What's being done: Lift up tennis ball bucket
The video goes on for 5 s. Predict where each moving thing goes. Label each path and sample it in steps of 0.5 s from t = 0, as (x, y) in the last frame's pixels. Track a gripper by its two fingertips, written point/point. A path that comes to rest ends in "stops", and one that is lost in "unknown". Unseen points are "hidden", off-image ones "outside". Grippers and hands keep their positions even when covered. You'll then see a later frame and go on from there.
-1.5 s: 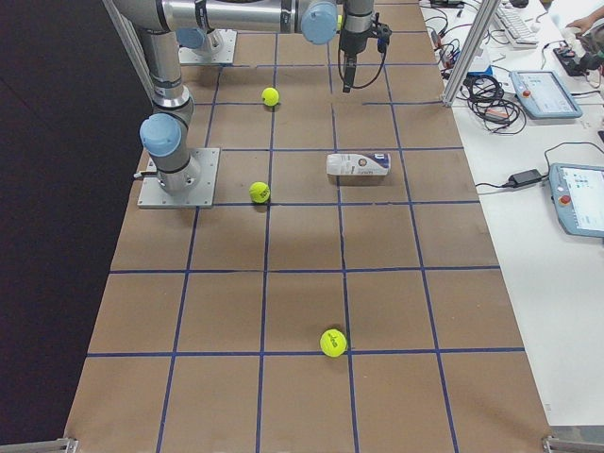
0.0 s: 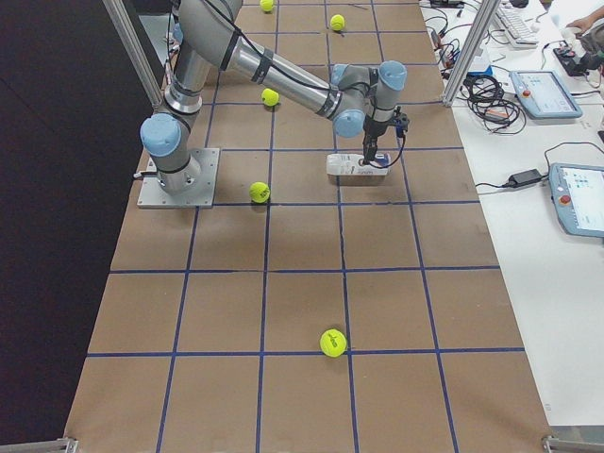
clear tennis ball can with white label: (359, 164) (360, 163) (362, 161) (365, 148) (371, 116) (374, 95) (373, 95) (370, 97) (368, 98) stops
robot's right gripper: (366, 144)/(366, 163) (363, 152)/(362, 171) (359, 158)/(361, 172) (369, 147)/(374, 160) (377, 100)/(390, 109) (367, 80)/(383, 84) (365, 88)/(382, 88) (359, 89)/(376, 88) (353, 91)/(374, 90) (360, 83)/(382, 82) (375, 81)/(397, 88)

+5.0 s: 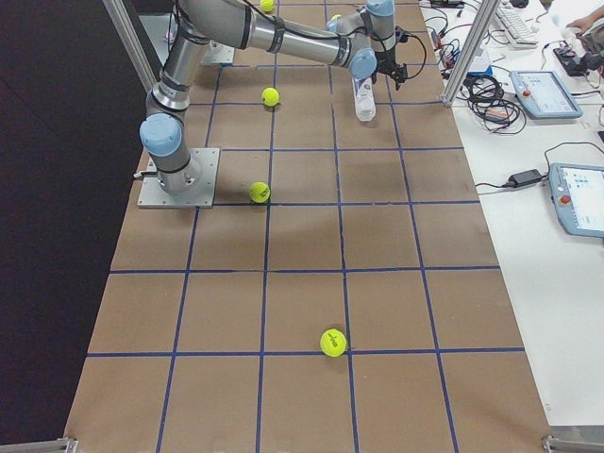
clear tennis ball can with white label: (364, 98) (364, 98) (364, 98) (364, 98) (364, 98) (365, 98) (366, 88) (368, 75) (369, 62) (369, 53) (367, 55)
robot's left gripper: outside (352, 19)/(355, 28) (359, 59)/(363, 62) (359, 68)/(364, 70) (360, 73)/(366, 75) (363, 76)/(367, 76) (368, 64)/(369, 63) (372, 34)/(372, 34) (371, 26)/(372, 27) (371, 36)/(370, 37) (366, 39)/(366, 43)
robot's right gripper: (374, 82)/(396, 88) (371, 76)/(389, 89) (356, 72)/(365, 90) (353, 70)/(357, 90) stops

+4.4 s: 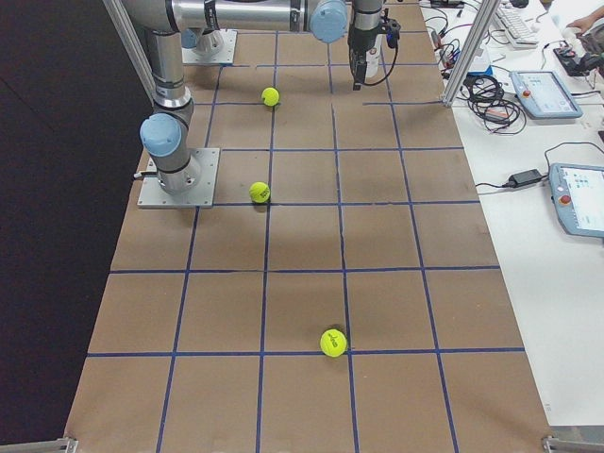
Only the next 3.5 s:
robot's left gripper: (371, 33)/(371, 34) (367, 41)/(367, 42) (367, 24)/(366, 37) outside/(346, 1) outside stops

